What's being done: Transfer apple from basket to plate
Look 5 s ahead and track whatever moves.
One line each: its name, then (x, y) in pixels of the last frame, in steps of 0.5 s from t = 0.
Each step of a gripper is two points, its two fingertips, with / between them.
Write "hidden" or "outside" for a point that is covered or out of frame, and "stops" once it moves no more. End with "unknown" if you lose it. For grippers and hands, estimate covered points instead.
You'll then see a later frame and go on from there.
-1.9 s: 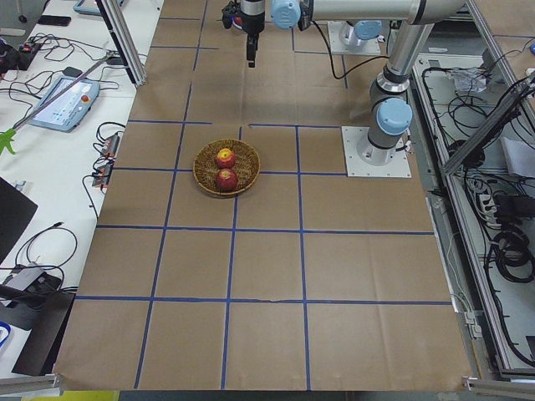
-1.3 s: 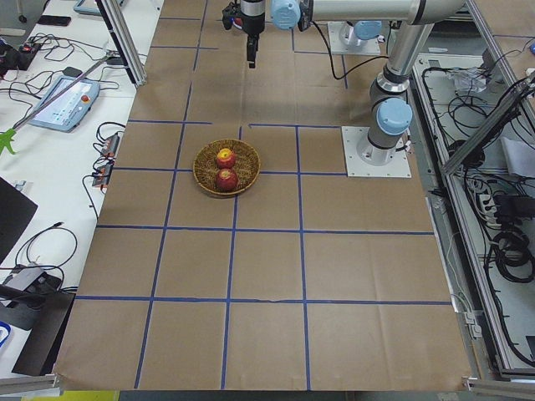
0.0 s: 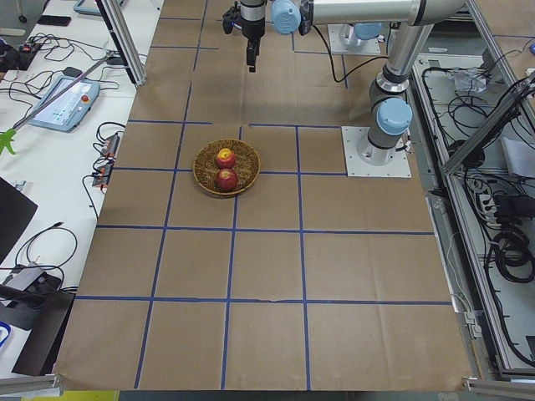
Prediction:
red-yellow apple: (226, 158) (226, 158) (226, 158) (226, 158) (226, 158) (226, 158) (226, 158) (225, 155) (225, 124) (234, 93) (241, 76)
robot's left gripper: (253, 72)/(256, 56) (240, 98)/(249, 82) (220, 126)/(235, 112) (217, 152)/(232, 137) (213, 160)/(230, 146) (214, 165)/(230, 150) (221, 166)/(236, 151) (222, 162)/(232, 153) (223, 128)/(230, 119) (236, 91)/(240, 83) (241, 80)/(243, 72)

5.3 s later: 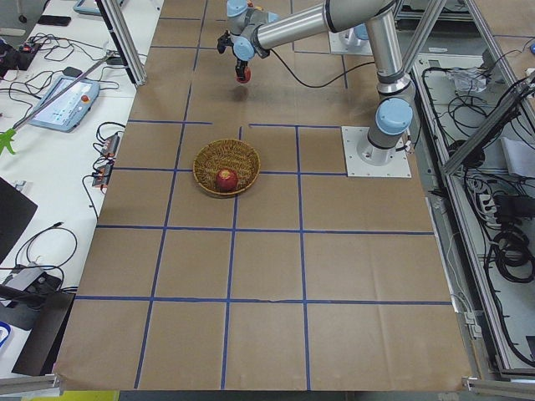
red-yellow apple: (243, 74) (243, 76) (242, 78) (242, 78) (242, 78) (242, 78) (242, 78) (242, 78) (242, 78) (242, 76) (241, 53)
robot's left gripper: (244, 80)/(246, 72) (243, 82)/(246, 74) (242, 80)/(247, 67) (240, 71)/(245, 57) (253, 63)/(257, 48) (265, 53)/(268, 37) (266, 51)/(269, 35) (266, 52)/(269, 37) (265, 59)/(268, 43) (264, 65)/(266, 48) (264, 66)/(265, 49)
robot's right gripper: outside outside outside outside outside (254, 4)/outside (244, 37)/(246, 24) (241, 63)/(243, 50) (242, 78)/(244, 65) (244, 87)/(246, 74) (243, 84)/(244, 76)

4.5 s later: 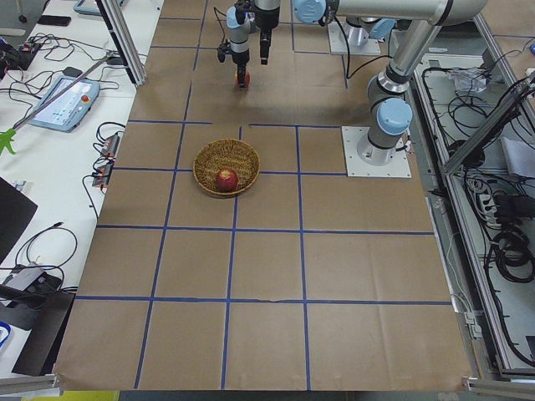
red-yellow apple: (242, 78) (241, 55) (239, 31) (237, 11) hidden hidden hidden hidden hidden hidden hidden
robot's right gripper: (244, 86)/(246, 74) (243, 85)/(244, 76) (237, 57)/(239, 49) (242, 15)/(241, 8) outside (249, 2)/outside (249, 5)/outside (249, 7)/outside (248, 2)/outside outside outside

